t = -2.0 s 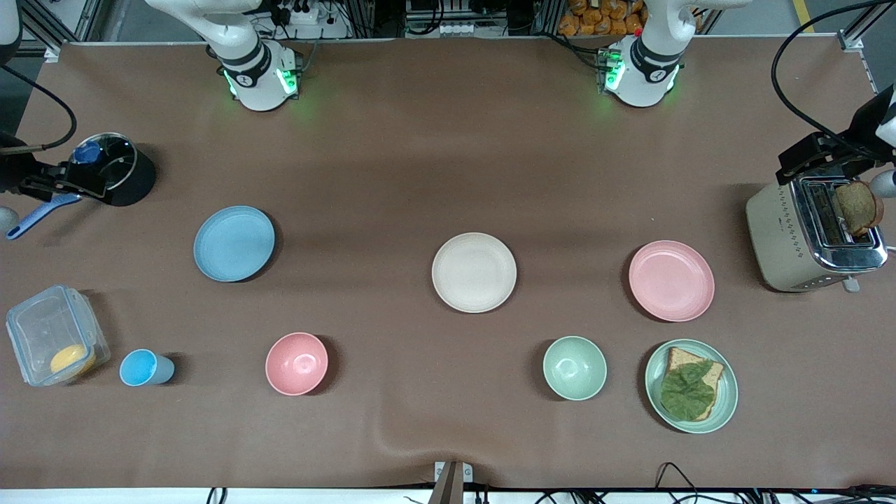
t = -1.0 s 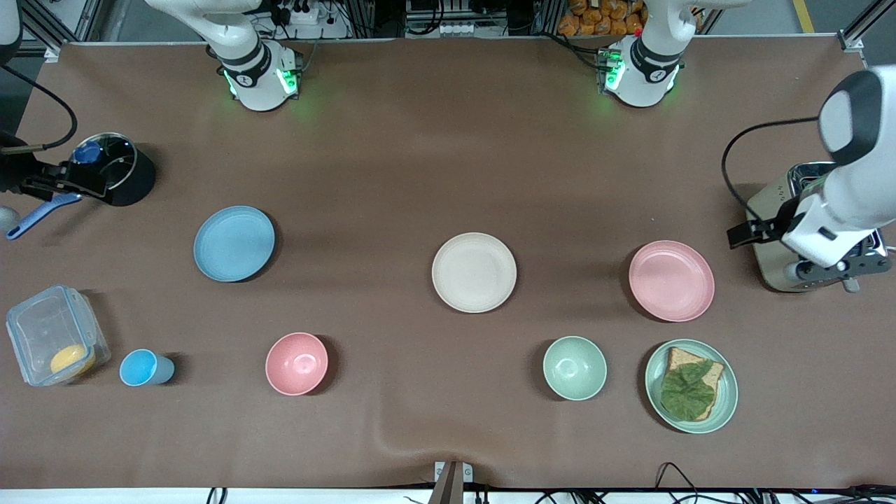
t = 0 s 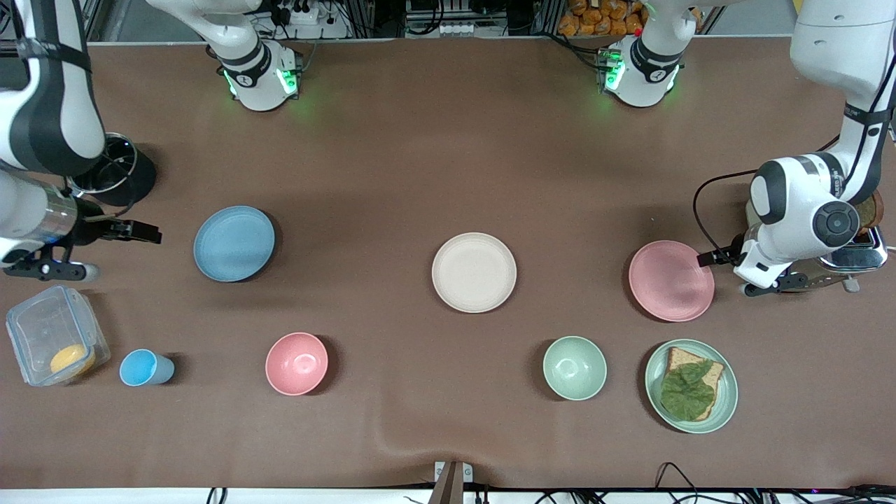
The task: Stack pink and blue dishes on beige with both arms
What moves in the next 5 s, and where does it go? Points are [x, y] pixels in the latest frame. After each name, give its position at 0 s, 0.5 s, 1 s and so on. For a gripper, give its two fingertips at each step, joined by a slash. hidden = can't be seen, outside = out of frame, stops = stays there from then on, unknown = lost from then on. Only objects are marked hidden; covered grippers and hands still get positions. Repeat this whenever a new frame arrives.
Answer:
pink plate: [671, 280] [671, 280] [671, 280] [673, 280] [662, 278] [616, 267] [571, 265] [527, 266] [487, 266] [480, 268] [475, 269]
robot's left gripper: [703, 263]/[739, 254] [697, 265]/[728, 256] [695, 265]/[721, 257] [701, 264]/[709, 262] [700, 266]/[702, 265] [663, 256]/[664, 256] [586, 245]/[588, 245] [540, 246]/[541, 246] [523, 254]/[524, 253] [516, 256]/[517, 255] [512, 256]/[513, 256]
robot's right gripper: [114, 235]/[158, 238] [118, 248]/[156, 246] [143, 259]/[176, 253] [167, 264]/[197, 256] [181, 265]/[209, 254] [196, 261]/[211, 254] [204, 257]/[205, 257] [193, 258]/[194, 258] [188, 258]/[189, 258] [191, 259]/[192, 258] [199, 260]/[200, 260]

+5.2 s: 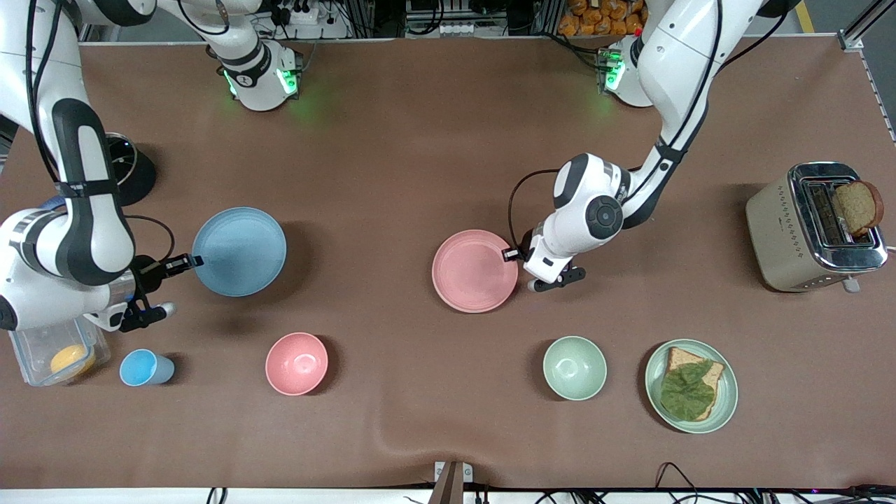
blue plate: [239, 252] [247, 252] [274, 253] [333, 257] [395, 260] [433, 261] [471, 263] stops
robot's left gripper: [511, 257]/[512, 257] [505, 259]/[512, 257] [498, 265]/[526, 255] [588, 249]/[629, 236] [697, 222]/[743, 209] [745, 186]/[799, 177] [747, 182]/[801, 173] [750, 174]/[804, 165] stops
robot's right gripper: [199, 261]/[200, 260] [204, 261]/[206, 260] [225, 260]/[227, 259] [288, 259]/[289, 259] [372, 251]/[373, 251] [419, 252]/[420, 252] [434, 258]/[436, 258] [435, 263]/[437, 263] [418, 273]/[441, 273] [355, 281]/[388, 286] [238, 281]/[275, 286]

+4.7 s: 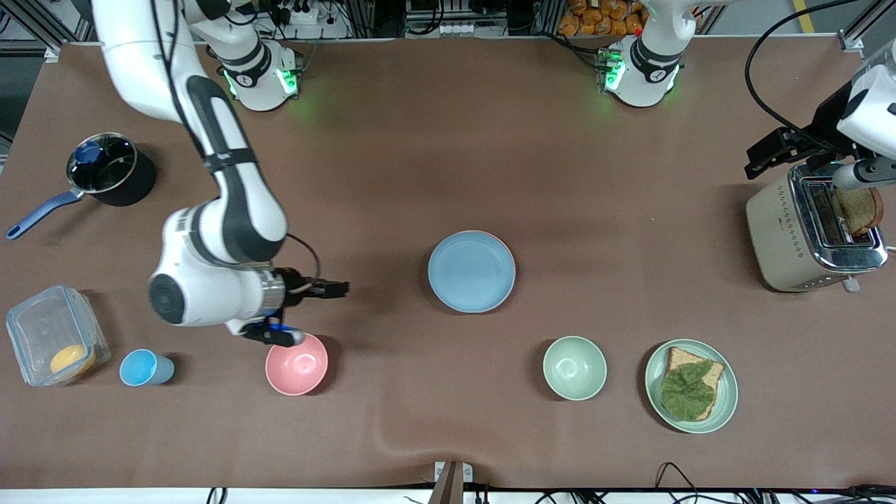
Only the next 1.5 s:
robot's right gripper: [311, 282]/[345, 286] [189, 280]/[228, 283] [98, 240]/[142, 245] [50, 190]/[100, 194]

